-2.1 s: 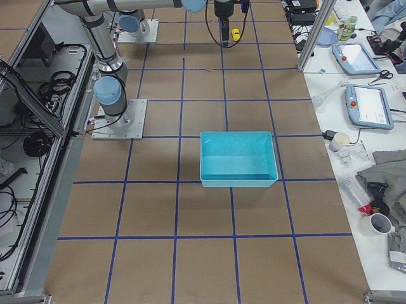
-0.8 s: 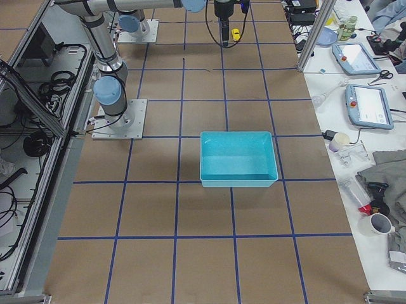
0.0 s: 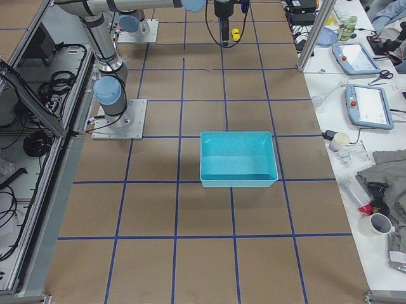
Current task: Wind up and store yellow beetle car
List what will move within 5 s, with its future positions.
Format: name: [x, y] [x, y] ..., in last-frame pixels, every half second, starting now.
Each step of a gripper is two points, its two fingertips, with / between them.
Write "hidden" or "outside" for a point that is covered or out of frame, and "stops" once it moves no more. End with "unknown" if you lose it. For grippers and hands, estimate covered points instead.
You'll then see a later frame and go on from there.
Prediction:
robot's left gripper: outside outside outside outside outside [220, 7]/[234, 9] [227, 18]/[240, 19] [228, 27]/[241, 28] [229, 32]/[241, 32] [229, 34]/[240, 34] [235, 34]/[241, 34]

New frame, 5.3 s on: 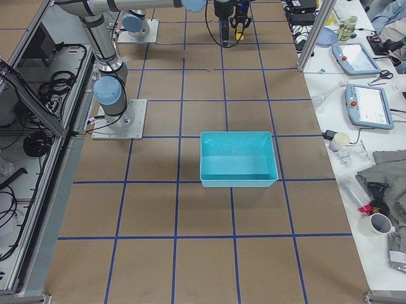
yellow beetle toy car: [239, 34] [238, 37] [236, 40] [235, 42] [236, 41] [236, 38] [235, 36] [235, 36] [235, 35] [236, 43] [238, 65]
robot's left gripper: [235, 35]/[242, 35] [232, 40]/[239, 40] [231, 41]/[237, 42] [232, 42]/[238, 43] [232, 41]/[238, 42] [232, 38]/[238, 39] [231, 34]/[237, 35] [231, 32]/[237, 33] [232, 31]/[239, 31] [231, 28]/[243, 29] [235, 12]/[247, 15]

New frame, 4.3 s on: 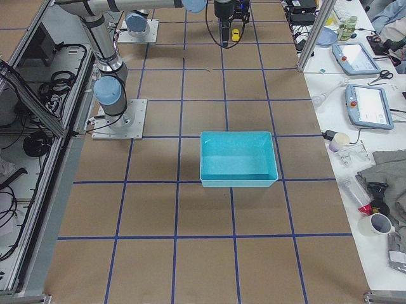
yellow beetle toy car: [235, 35] [237, 56] [239, 78] [240, 94] [241, 99] stops
robot's left gripper: [230, 29]/[242, 30] [233, 21]/[246, 22] [236, 1]/[247, 5] outside outside outside/[222, 1] outside/[216, 3] outside/[214, 0] stops
robot's right gripper: [224, 35]/[225, 47] [224, 34]/[225, 47] [224, 34]/[225, 47] [225, 36]/[226, 48] [226, 44]/[227, 56] [232, 60]/[234, 72] [237, 72]/[242, 83] [234, 80]/[247, 87] [230, 87]/[245, 88] [231, 94]/[247, 93] [233, 97]/[248, 97]

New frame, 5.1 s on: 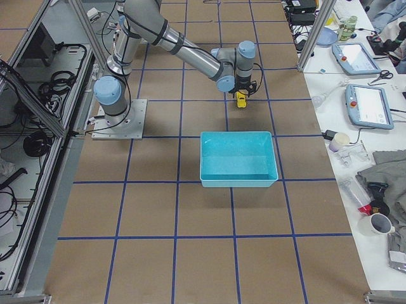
yellow beetle toy car: [241, 99] [244, 98] [252, 98] [258, 105] [248, 137] [237, 153] [233, 157] stops
robot's right gripper: [233, 97]/[248, 97] [238, 98]/[246, 97] [251, 90]/[260, 89] [254, 106]/[264, 105] [242, 136]/[252, 134] [229, 151]/[238, 150] [226, 156]/[235, 156] [223, 155]/[240, 154] [224, 145]/[244, 144] [218, 116]/[240, 118] [217, 84]/[238, 91]

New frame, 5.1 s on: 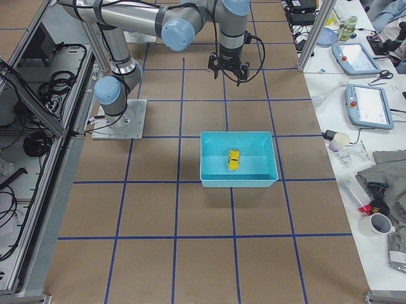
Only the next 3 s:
robot's right gripper: [217, 77]/[237, 84] [215, 45]/[231, 54] [215, 26]/[223, 38] [218, 24]/[220, 37] [218, 28]/[219, 41] [221, 37]/[222, 47] [229, 33]/[230, 45]

